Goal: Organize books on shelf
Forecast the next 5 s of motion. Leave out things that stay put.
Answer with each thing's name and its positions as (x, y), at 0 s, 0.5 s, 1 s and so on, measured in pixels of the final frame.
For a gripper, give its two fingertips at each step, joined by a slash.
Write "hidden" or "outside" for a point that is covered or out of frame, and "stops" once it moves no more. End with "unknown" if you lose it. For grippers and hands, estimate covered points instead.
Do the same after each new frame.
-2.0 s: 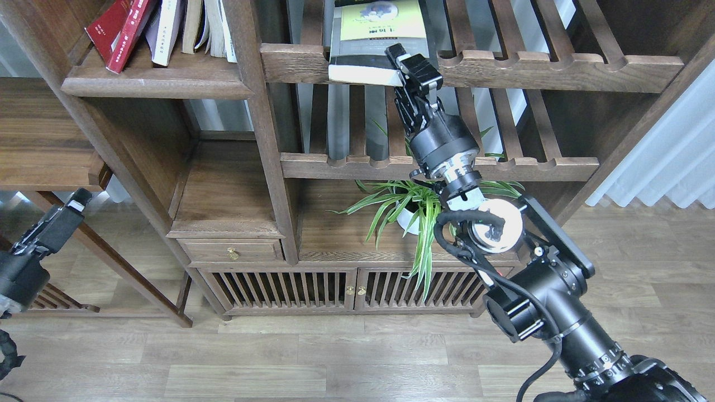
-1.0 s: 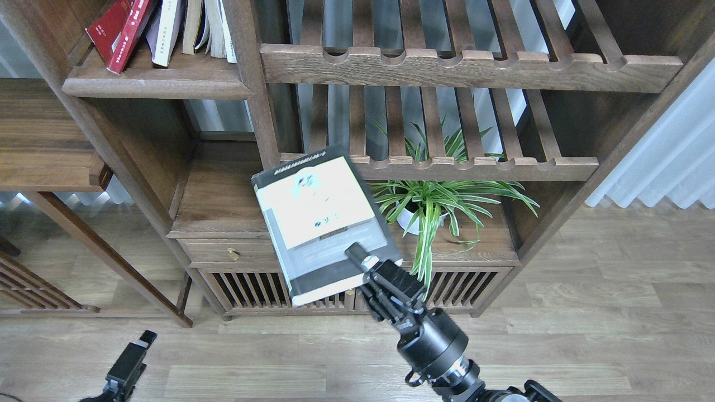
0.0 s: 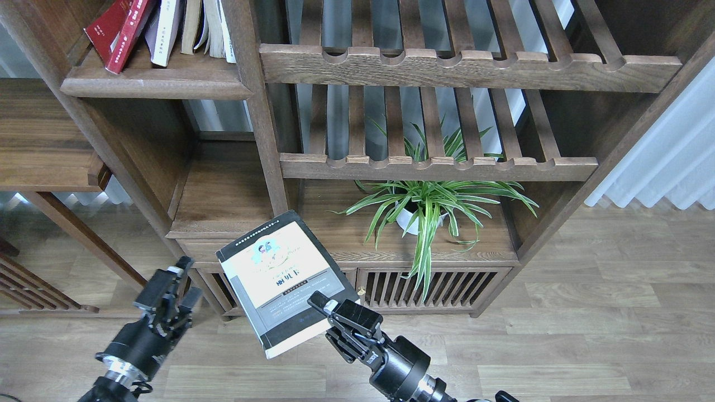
grey book with pale yellow cover panel: (287, 284) (291, 285) (300, 285) (307, 279) (313, 271) (317, 257) (313, 257) (310, 258) (312, 255) (310, 254) (304, 258)
robot's left gripper: (177, 264)/(223, 282) (131, 210)/(182, 225) (139, 241)/(184, 265) (156, 234)/(201, 256) (190, 215)/(234, 225) (175, 222)/(219, 242) (212, 233)/(253, 258) (237, 231)/(276, 259) (241, 231)/(280, 259) (256, 236)/(293, 265) (279, 215)/(302, 233)
robot's right gripper: (312, 291)/(303, 301) (313, 288)/(303, 299) (324, 292)/(314, 302) (328, 292)/(317, 302) (333, 286)/(322, 296) (343, 262)/(331, 272) (337, 262)/(325, 273) (332, 265)/(320, 276) (331, 264)/(319, 276) (326, 265)/(313, 277) (323, 270)/(310, 283)

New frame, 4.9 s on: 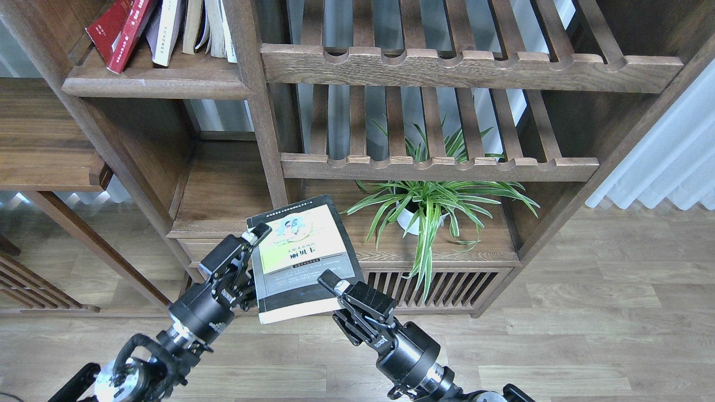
grey book with pale yellow cover panel: (304, 259) (306, 253) (299, 246) (210, 194) (121, 142) (47, 44) (37, 3) hidden (101, 2) (89, 21) (104, 29)
robot's left gripper: (276, 218)/(303, 240) (283, 218)/(293, 226) (276, 209)/(280, 212) (231, 196)/(234, 198) (123, 141)/(125, 143) outside outside outside outside outside outside
robot's right gripper: (323, 270)/(310, 283) (324, 270)/(311, 284) (343, 265)/(305, 305) (343, 269)/(305, 312) (344, 275)/(307, 317) stops

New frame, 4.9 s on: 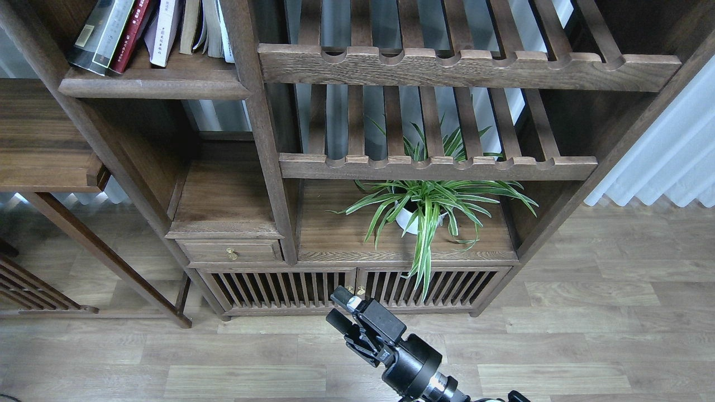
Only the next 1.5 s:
robot's left gripper: outside outside outside/(202, 35) (244, 65)/(261, 127)
robot's right gripper: (346, 279)/(310, 321) (348, 275)/(312, 316) (366, 258)/(328, 294) (374, 254)/(336, 289)

